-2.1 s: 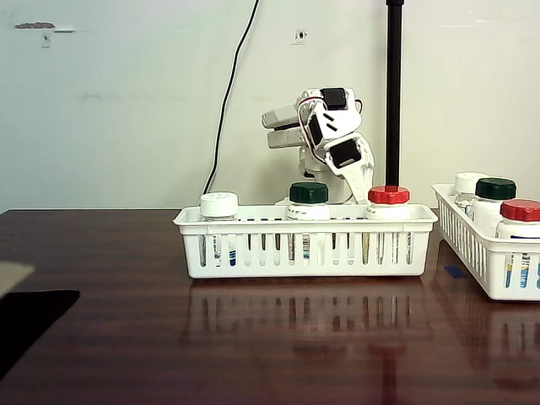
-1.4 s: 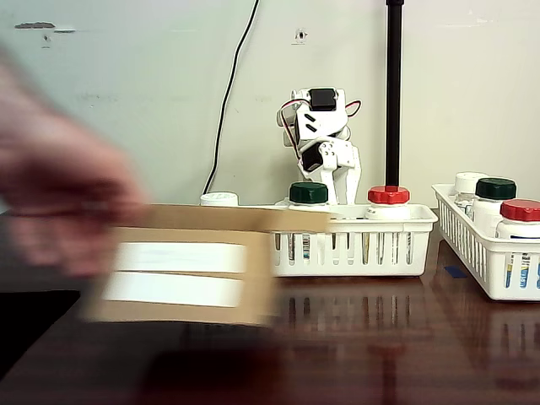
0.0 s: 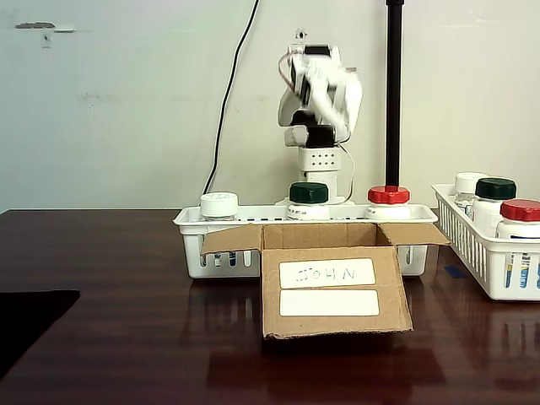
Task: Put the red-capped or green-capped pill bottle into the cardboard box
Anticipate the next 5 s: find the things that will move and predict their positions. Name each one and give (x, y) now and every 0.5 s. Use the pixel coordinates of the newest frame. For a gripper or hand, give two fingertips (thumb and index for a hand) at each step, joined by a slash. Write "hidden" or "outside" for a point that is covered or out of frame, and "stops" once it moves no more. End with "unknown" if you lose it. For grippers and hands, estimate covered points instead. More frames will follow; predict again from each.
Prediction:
red-capped pill bottle: (388, 228) (388, 228) (388, 228) (388, 228) (388, 225) (370, 211) (301, 202) (293, 208) (286, 213) (281, 216) (280, 215)
green-capped pill bottle: (494, 224) (494, 224) (494, 224) (494, 224) (495, 225) (495, 227) (506, 232) stops
white robot gripper: (344, 132)/(352, 131) (400, 73)/(439, 77) (443, 130)/(476, 132) (479, 178)/(507, 177) (485, 190)/(509, 184) (486, 205)/(501, 194) (496, 198)/(510, 195) (494, 188)/(518, 191) (492, 179)/(527, 188) (491, 181)/(526, 189) (492, 200)/(513, 197)
human hand: outside (52, 152)/(35, 187) (226, 187)/(229, 188) (365, 214)/(386, 188) (371, 209)/(389, 185) (361, 185)/(372, 169) (288, 169)/(296, 156) (280, 173)/(291, 160) (272, 178)/(286, 164) (266, 180)/(283, 167) (264, 180)/(285, 166)

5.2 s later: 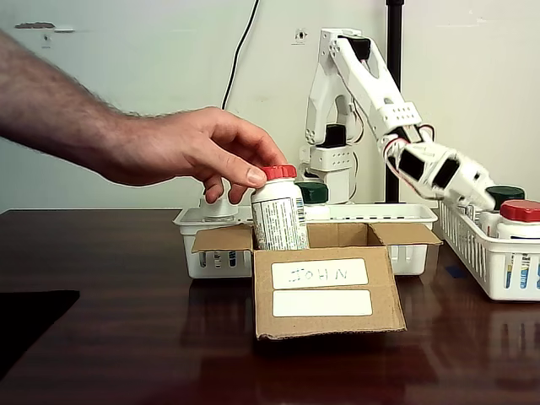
cardboard box: (321, 283) (320, 283) (318, 283) (317, 283) (317, 283) (315, 282) (315, 282) (316, 283) (164, 273) (40, 271) (14, 277)
red-capped pill bottle: (279, 214) (280, 223) (282, 233) (285, 243) (285, 248) (283, 248) (281, 248) (277, 249) (146, 237) hidden hidden
green-capped pill bottle: (502, 232) (502, 210) (503, 167) (460, 86) (362, 76) (349, 156) (347, 216) (339, 248) (221, 236) (40, 236) hidden
white robot gripper: (492, 208)/(507, 200) (498, 186)/(509, 180) (505, 145)/(513, 142) (454, 58)/(479, 72) (342, 46)/(395, 73) (331, 133)/(380, 155) (333, 176)/(380, 194) (348, 148)/(383, 160) (362, 90)/(374, 95) (342, 114)/(352, 117) (335, 171)/(345, 172)
human hand: (263, 180)/(286, 165) (266, 188)/(286, 174) (273, 197)/(286, 184) (278, 198)/(273, 187) (224, 182)/(227, 184) (126, 208)/(139, 236) (130, 236)/(133, 267) (229, 235)/(213, 253) (91, 214)/(80, 236) outside outside

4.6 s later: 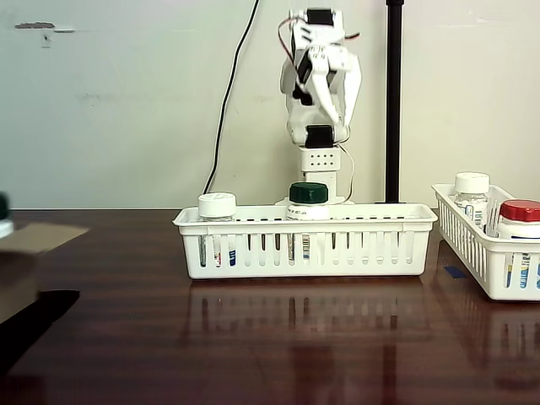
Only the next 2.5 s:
white robot gripper: (337, 123)/(347, 126) (335, 179)/(345, 181) (333, 207)/(348, 209) (335, 210)/(350, 210) (339, 210)/(351, 208) (340, 211)/(350, 208)

